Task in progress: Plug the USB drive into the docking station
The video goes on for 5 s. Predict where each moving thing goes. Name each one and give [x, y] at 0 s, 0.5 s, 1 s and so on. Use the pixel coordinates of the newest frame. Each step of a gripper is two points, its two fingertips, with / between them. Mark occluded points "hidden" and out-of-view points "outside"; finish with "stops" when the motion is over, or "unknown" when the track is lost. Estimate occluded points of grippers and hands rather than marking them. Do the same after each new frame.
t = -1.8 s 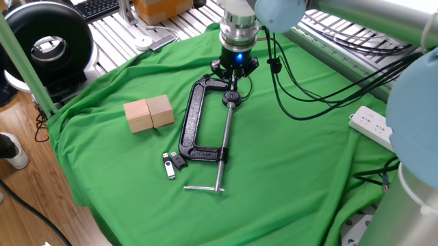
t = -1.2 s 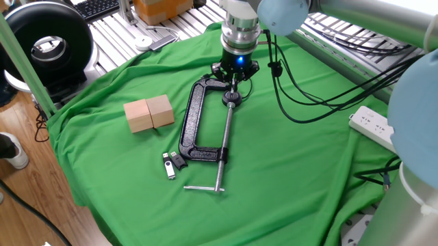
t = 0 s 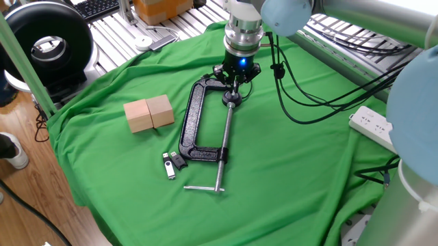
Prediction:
silver USB drive: [235, 87] [235, 87] [236, 86] [237, 84] [236, 82] [233, 81] [227, 81] [221, 80] [218, 80] [222, 83] [226, 82]
gripper: [233, 91]/[233, 91] [233, 91]/[234, 91] [233, 90]/[233, 90] [234, 87]/[234, 87] [235, 84]/[235, 83] [232, 81]/[232, 81] [226, 80]/[226, 80] [219, 80]/[219, 80] [217, 81]/[217, 81] [219, 85]/[219, 84] [224, 82]/[224, 82]

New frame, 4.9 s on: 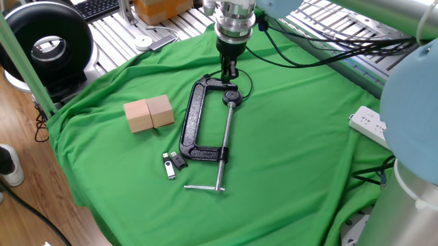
silver USB drive: [225, 82] [229, 81] [231, 82] [234, 84] [233, 83] [233, 92] [234, 92] [235, 85] stops
gripper: [224, 83]/[224, 82] [229, 80]/[228, 80] [231, 82]/[231, 82] [235, 85]/[234, 85] [233, 85]/[232, 85] [232, 96]/[231, 95] [233, 95]/[233, 95] [234, 88]/[234, 88] stops

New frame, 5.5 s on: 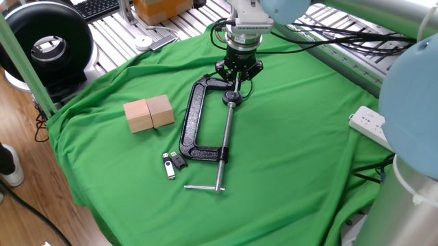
gripper: [235, 89]/[235, 89] [235, 87]/[234, 87] [234, 89]/[233, 89] [233, 91]/[232, 91] [234, 91]/[233, 91] [233, 91]/[233, 91] [233, 91]/[232, 91] [233, 93]/[232, 93] [234, 92]/[231, 92] [245, 82]/[225, 82] [243, 80]/[228, 79]

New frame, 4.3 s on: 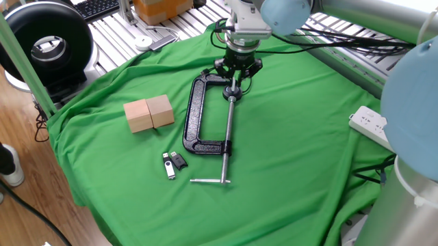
gripper: [243, 85]/[225, 85] [246, 80]/[227, 80] [242, 80]/[228, 79] [235, 82]/[233, 82] [233, 83]/[232, 83] [240, 81]/[227, 81] [242, 80]/[228, 79] [238, 80]/[225, 78] [229, 83]/[219, 79] [222, 75]/[222, 74] [227, 75]/[227, 75]

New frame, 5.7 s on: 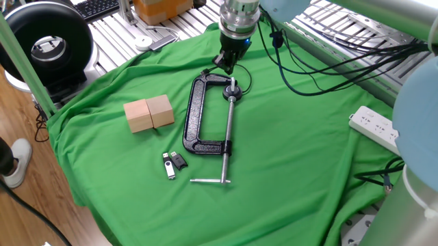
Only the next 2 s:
gripper: [227, 73]/[227, 73] [227, 67]/[228, 66] [227, 60]/[227, 60] [224, 58]/[225, 58] [225, 57]/[226, 56]

